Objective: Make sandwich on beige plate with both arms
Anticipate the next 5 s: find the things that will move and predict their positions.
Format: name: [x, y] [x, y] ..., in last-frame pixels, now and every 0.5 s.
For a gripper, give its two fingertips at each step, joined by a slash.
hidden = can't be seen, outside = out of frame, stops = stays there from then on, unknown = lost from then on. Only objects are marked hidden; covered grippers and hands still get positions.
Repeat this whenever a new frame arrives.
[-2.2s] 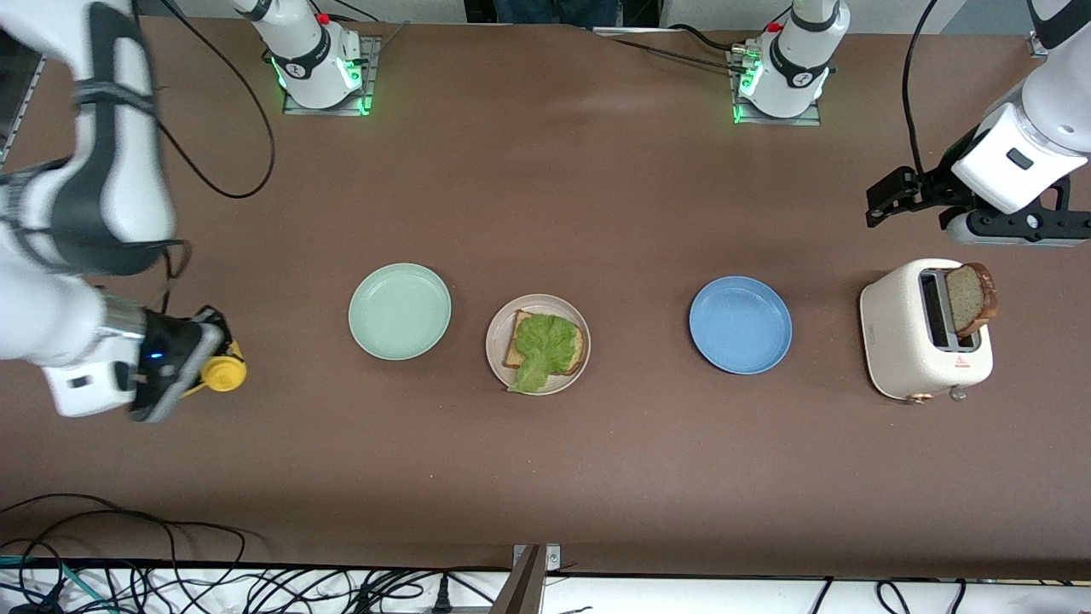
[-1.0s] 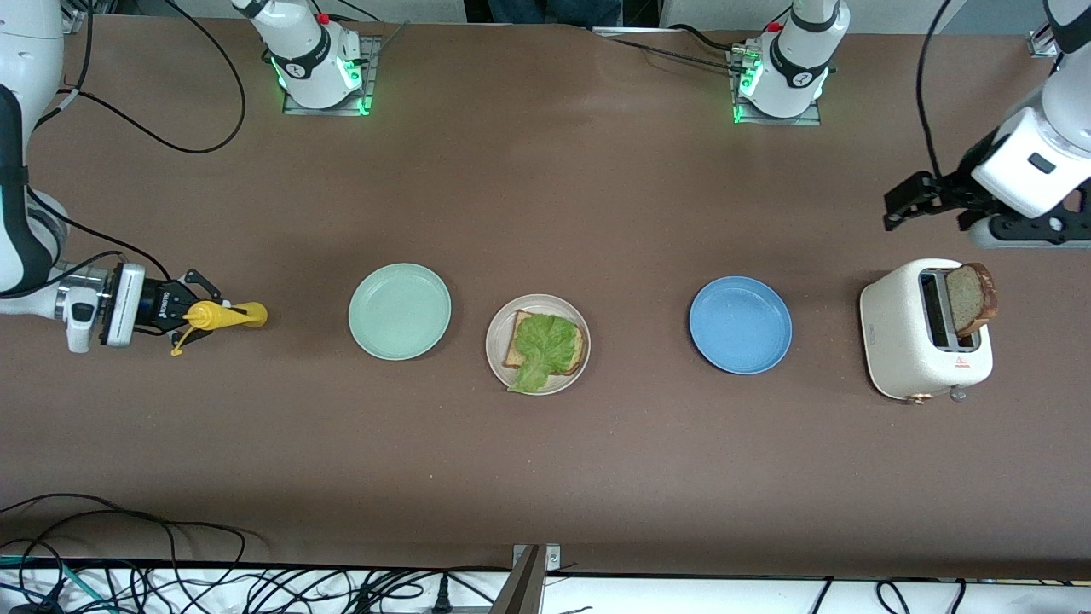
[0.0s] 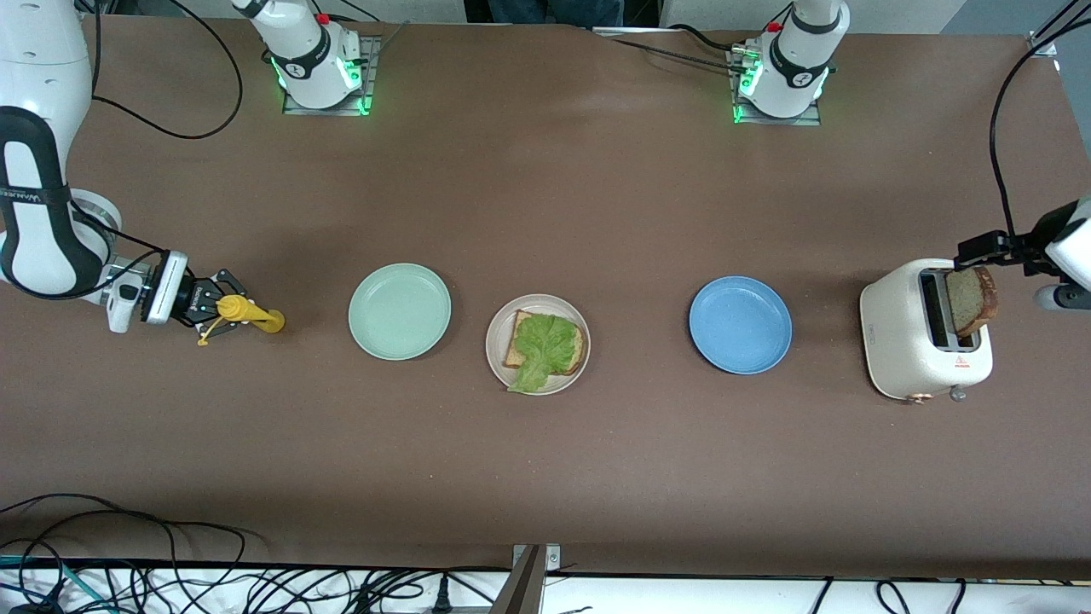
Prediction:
slice of bread: [970, 298] [970, 298] [968, 299] [968, 299] [970, 292] [925, 280] [807, 253] [650, 258] [542, 305] [527, 323] [527, 334]
robot's left gripper: [959, 264]/[1023, 267] [963, 290]/[1022, 293] [958, 296]/[1008, 301] [970, 295]/[979, 295] [985, 284]/[990, 285] [966, 254]/[973, 255] [825, 235]/[830, 238] [664, 242]/[668, 245] [556, 293]/[560, 295] [536, 325]/[539, 326] [538, 329]/[545, 330]
robot's right gripper: [266, 318]/[267, 313] [261, 328]/[268, 304] [245, 339]/[260, 296] [196, 361]/[217, 315] [128, 371]/[157, 325] [61, 347]/[106, 316] [48, 316]/[116, 309] [77, 302]/[144, 301] [103, 290]/[170, 286] [102, 281]/[170, 278] [88, 281]/[156, 281]

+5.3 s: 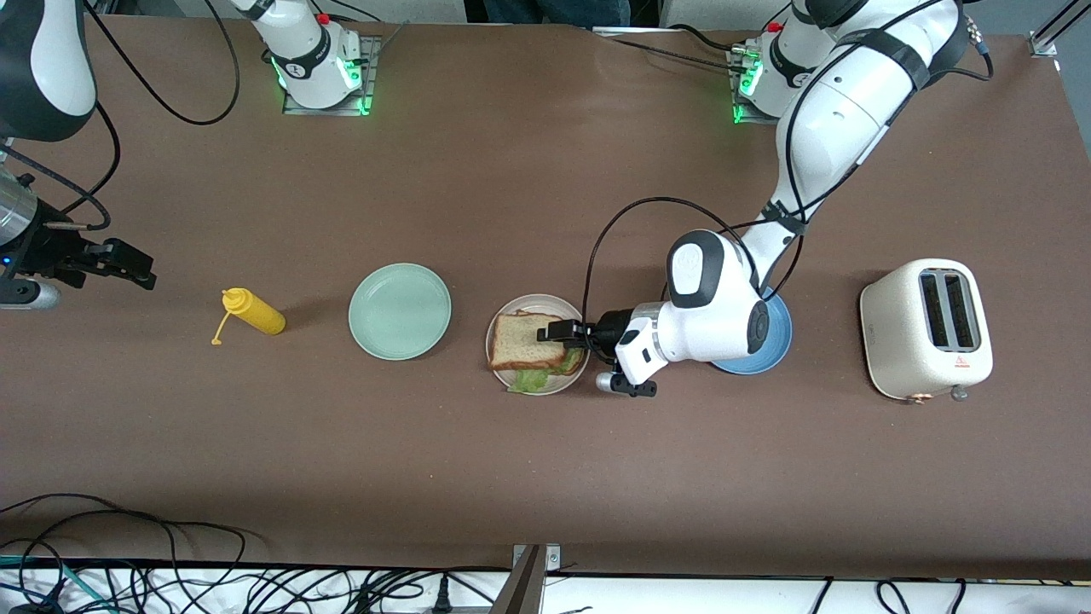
robot's left gripper: [540, 335]/[563, 341] [561, 343]/[596, 358] [648, 323]/[688, 345] [740, 292]/[796, 310] [814, 277]/[884, 288] [843, 237]/[913, 247] [861, 237]/[931, 245] [866, 233]/[937, 241] stops
robot's right gripper: [84, 282]/[148, 284] [89, 284]/[151, 286] [104, 274]/[162, 277] [118, 268]/[176, 270] [103, 235]/[164, 236] [126, 241]/[186, 238] [139, 252]/[200, 245] [136, 257]/[196, 252] [133, 258]/[192, 256] [131, 256]/[188, 255] [105, 255]/[162, 259]

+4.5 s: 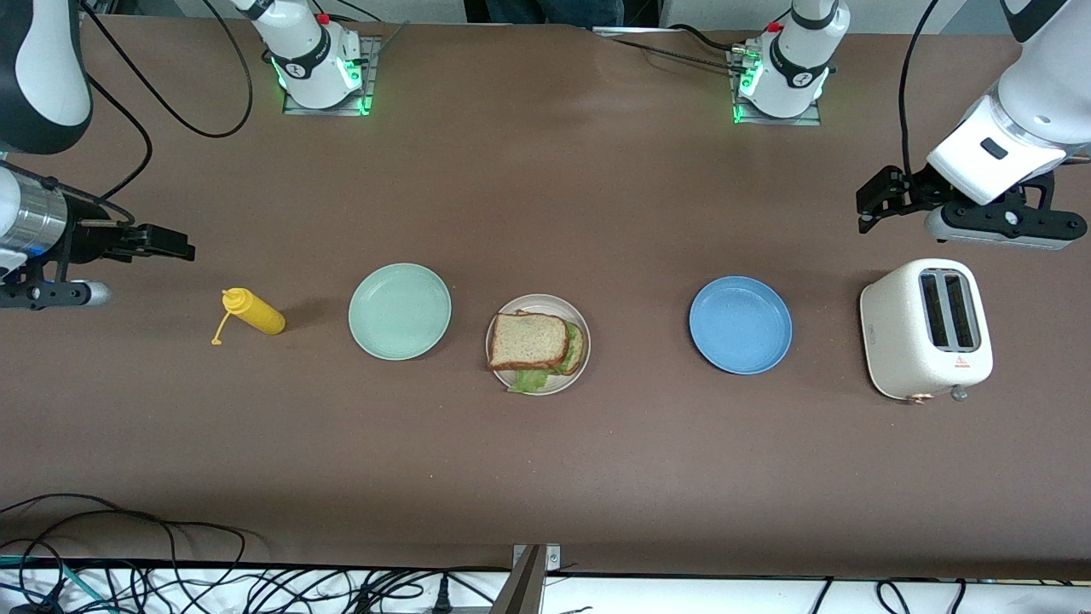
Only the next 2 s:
robot's right gripper: [132, 256]/[189, 254] [105, 255]/[162, 258] [108, 254]/[164, 263] [97, 251]/[154, 263] [105, 263]/[164, 278]

